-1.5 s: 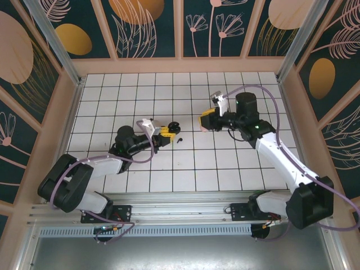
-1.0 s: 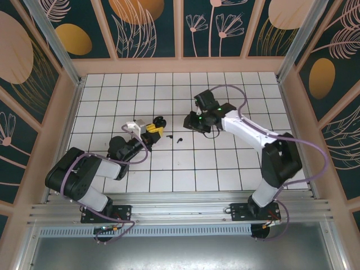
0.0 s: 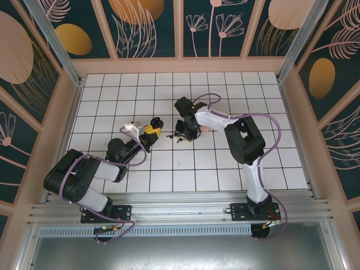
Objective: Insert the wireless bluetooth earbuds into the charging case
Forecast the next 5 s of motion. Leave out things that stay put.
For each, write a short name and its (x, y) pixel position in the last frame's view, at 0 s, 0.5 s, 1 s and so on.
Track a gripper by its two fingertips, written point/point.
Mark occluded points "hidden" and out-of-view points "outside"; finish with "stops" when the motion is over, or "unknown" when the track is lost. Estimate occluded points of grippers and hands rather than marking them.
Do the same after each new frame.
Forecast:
black charging case: (156, 123) (158, 124) (159, 125) (169, 125) (178, 124) (180, 122) (180, 122) (180, 122) (180, 122) (180, 121) (173, 118)
black earbud: (179, 140) (180, 140) (181, 140) hidden hidden hidden hidden hidden hidden hidden (173, 119)
robot's left gripper: (157, 127)/(158, 128) (156, 127)/(158, 128) (158, 128)/(160, 130) (167, 130)/(169, 132) (178, 126)/(180, 128) (179, 126)/(181, 128) (180, 127)/(181, 128) (179, 126)/(181, 128) (179, 126)/(181, 128) (180, 125)/(181, 127) (174, 122)/(176, 123)
robot's right gripper: (178, 137)/(184, 139) (179, 138)/(183, 140) (179, 138)/(182, 139) (187, 126)/(190, 127) (193, 115)/(196, 116) (186, 116)/(189, 116) (184, 119)/(187, 119) (183, 119)/(186, 119) (182, 120)/(186, 120) (179, 119)/(188, 118) (190, 111)/(198, 112)

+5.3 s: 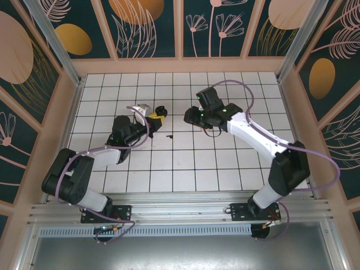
black charging case: (161, 112) (142, 113) stops
black earbud: (170, 136) (170, 136) (170, 136) (170, 136) (170, 136) hidden hidden hidden hidden (188, 151) (188, 151)
robot's left gripper: (161, 116)/(163, 117) (142, 117)/(144, 117) (140, 119)/(142, 119) stops
robot's right gripper: (187, 118)/(195, 121) (173, 127)/(180, 129) (172, 136)/(178, 137) (170, 136)/(175, 137) (171, 136)/(175, 137) (181, 142)/(184, 142) (188, 145)/(190, 143) (189, 149)/(190, 146) (190, 154)/(191, 147) (184, 141)/(190, 139) (187, 145)/(193, 148)

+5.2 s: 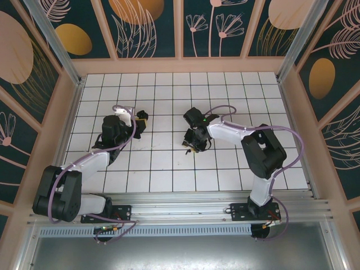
black charging case: (142, 116) (142, 116) (142, 116) (152, 121) (166, 129) (178, 132) (181, 131) (182, 130) stops
robot's left gripper: (142, 120)/(144, 120) (142, 120)/(144, 120) (142, 120)/(144, 120) (145, 121)/(147, 122) (166, 134)/(167, 135) (178, 137)/(179, 138) (179, 136)/(181, 137) (180, 133)/(181, 135) stops
robot's right gripper: (187, 146)/(192, 149) (187, 148)/(192, 151) (188, 150)/(192, 151) (192, 147)/(194, 148) (196, 135)/(199, 136) (193, 127)/(196, 127) (185, 124)/(188, 124) stops

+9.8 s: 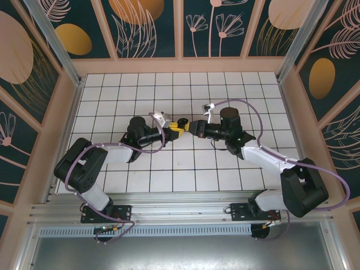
black charging case: (183, 124) (183, 124) (183, 124) (183, 124) (183, 124) (183, 124) (184, 128) (184, 131) stops
black earbud: (183, 126) hidden hidden hidden hidden hidden hidden (185, 133) (186, 133) hidden hidden
robot's left gripper: (182, 128)/(183, 130) (182, 128)/(183, 130) (182, 128)/(183, 130) (182, 127)/(183, 129) (182, 128)/(183, 130) (181, 128)/(182, 130) (182, 133)/(183, 135) (183, 134)/(184, 137) (183, 133)/(184, 136) (183, 131)/(183, 134) (183, 120)/(184, 120)
robot's right gripper: (185, 127)/(186, 127) (182, 128)/(183, 128) (183, 126)/(185, 127) (183, 125)/(184, 125) (181, 125)/(181, 125) (181, 123)/(184, 123) (191, 124)/(197, 117) (187, 135)/(191, 121) (186, 140)/(188, 127) (191, 141)/(192, 129) (203, 120)/(210, 117)

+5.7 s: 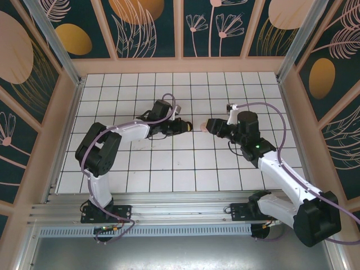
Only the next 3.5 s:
robot's left gripper: (186, 130)/(188, 129) (189, 129)/(191, 129) (189, 131)/(193, 129) (178, 129)/(190, 127) (124, 111)/(144, 108) (92, 127)/(111, 119) (91, 132)/(111, 126) (90, 126)/(110, 120)
robot's right gripper: (207, 121)/(214, 122) (208, 124)/(215, 125) (210, 125)/(217, 126) (212, 123)/(219, 124) (222, 117)/(241, 120) (242, 122)/(262, 125) (240, 125)/(258, 126) (241, 123)/(259, 124)

